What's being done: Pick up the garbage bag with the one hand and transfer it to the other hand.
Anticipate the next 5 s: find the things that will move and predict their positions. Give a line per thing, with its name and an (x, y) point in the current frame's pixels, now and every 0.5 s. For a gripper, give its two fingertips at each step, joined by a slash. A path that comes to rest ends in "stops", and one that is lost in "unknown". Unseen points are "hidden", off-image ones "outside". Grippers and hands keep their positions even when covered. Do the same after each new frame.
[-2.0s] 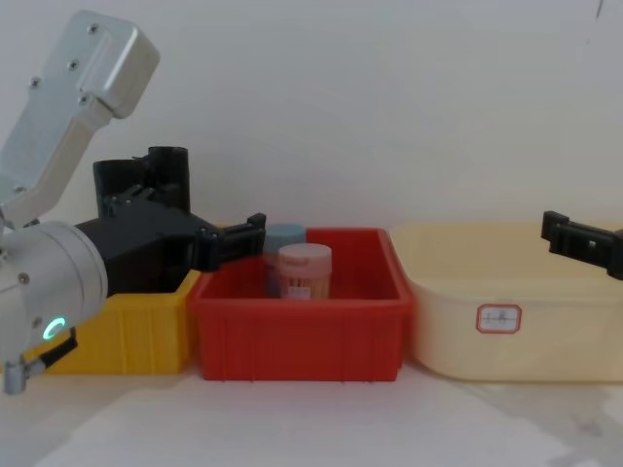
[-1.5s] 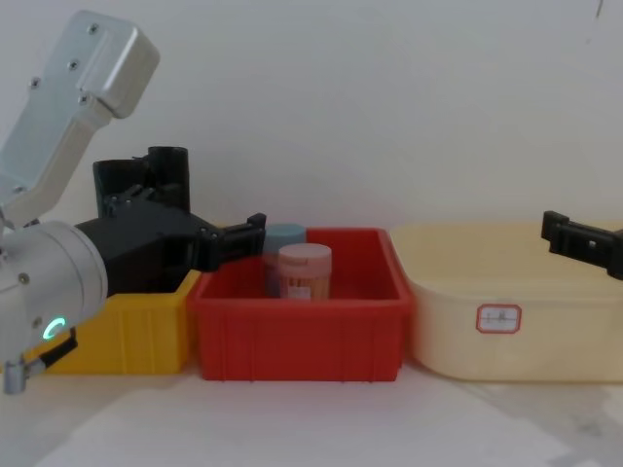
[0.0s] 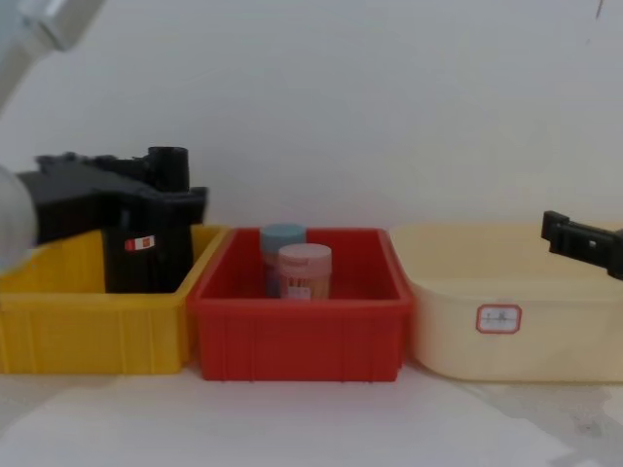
robot's left gripper: (115, 165)/(200, 200) (2, 165)/(92, 199) (7, 159)/(93, 189) (32, 190)/(116, 213) (50, 234)/(131, 254) (77, 231)/(155, 249) (84, 222)/(162, 237) (84, 223)/(161, 237) (89, 237)/(164, 251) (93, 247)/(168, 262) (94, 247)/(168, 262)

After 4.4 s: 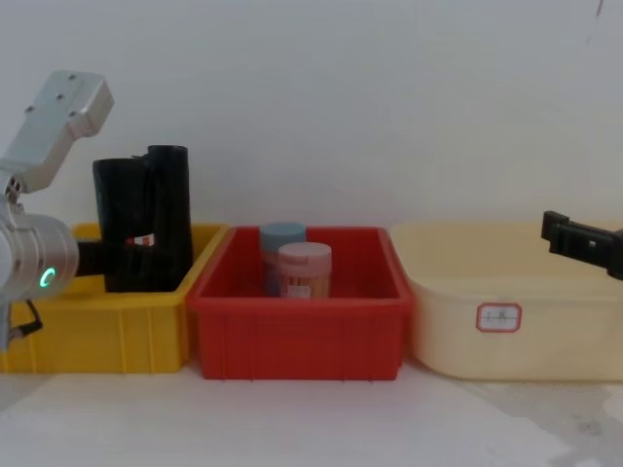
robot's left gripper: (92, 247)/(167, 261) (94, 247)/(169, 262) (103, 249)/(160, 261) (112, 251)/(151, 259) stops
robot's right gripper: (543, 215)/outside (543, 215)/outside (543, 215)/outside (538, 214)/outside (470, 191)/(545, 180) (379, 178)/(447, 161) (324, 213)/(389, 190) (293, 235)/(357, 213) (272, 245)/(336, 227) (264, 258)/(326, 238) (260, 262)/(320, 244)

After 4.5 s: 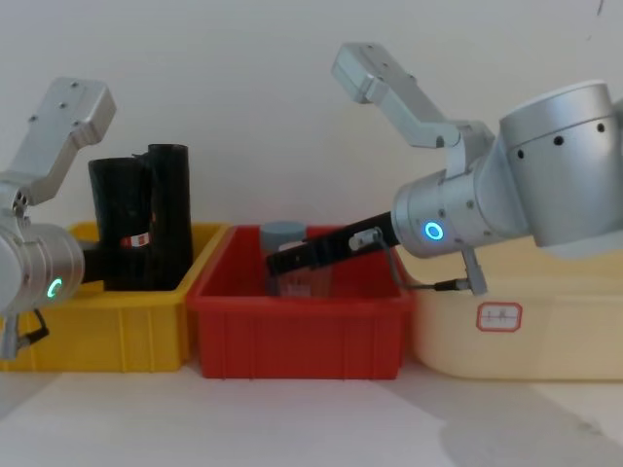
pink-lidded toothpick jar: (305, 290) (305, 290) (305, 290) (304, 280) (310, 199) (370, 186) (430, 172) (490, 159) (477, 207) (464, 256) (454, 295)
robot's right gripper: (264, 258)/(326, 238) (260, 262)/(320, 244) (267, 261)/(309, 249) (266, 249)/(308, 237) (272, 173)/(315, 158) (318, 99)/(362, 78) (396, 100)/(439, 75) (447, 139)/(491, 118) (460, 129)/(508, 115) (468, 100)/(543, 86) (475, 88)/(553, 76)

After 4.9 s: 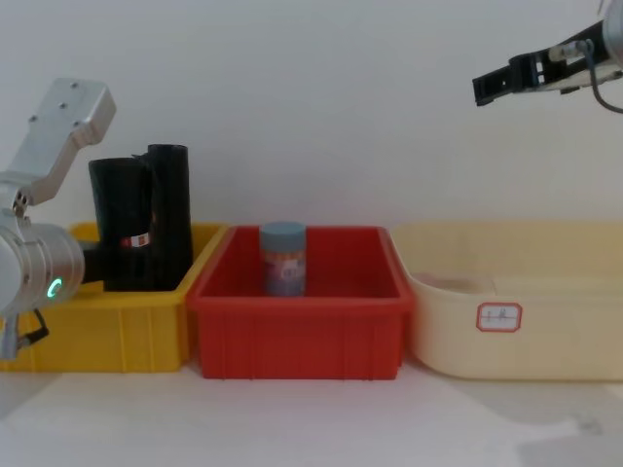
black garbage bag roll: (127, 247) (149, 193) (171, 138) (256, 151) (335, 155) (382, 127) (401, 108) (406, 102) stops
robot's left gripper: (114, 251)/(150, 258) (127, 197)/(163, 206) (160, 145)/(194, 158) (242, 171)/(272, 180) (330, 170)/(358, 175) (380, 139)/(409, 145) (397, 122)/(425, 128) (402, 117)/(431, 124) stops
robot's right gripper: (474, 90)/(553, 77) (477, 86)/(556, 74) (472, 81)/(551, 70) (425, 41)/(499, 35) outside/(462, 4) outside/(444, 7) (369, 18)/(440, 20) (362, 35)/(434, 25) (350, 44)/(420, 27) (343, 56)/(412, 35) (351, 58)/(399, 42)

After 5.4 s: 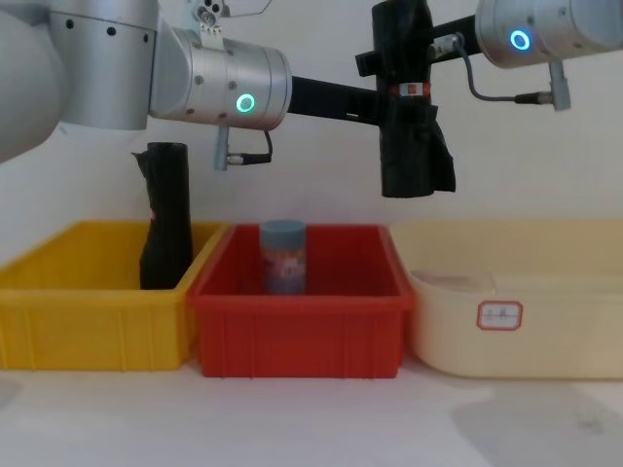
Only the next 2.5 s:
black garbage bag roll: (408, 98) (410, 100) (424, 100) (461, 138) (510, 202) (559, 266)
robot's left gripper: (404, 116)/(433, 123) (403, 115)/(436, 123) (391, 112)/(448, 126) stops
robot's right gripper: (357, 57)/(392, 45) (358, 57)/(392, 46) (365, 59)/(399, 47) (412, 60)/(448, 46) (469, 72)/(521, 53) (529, 87)/(605, 60)

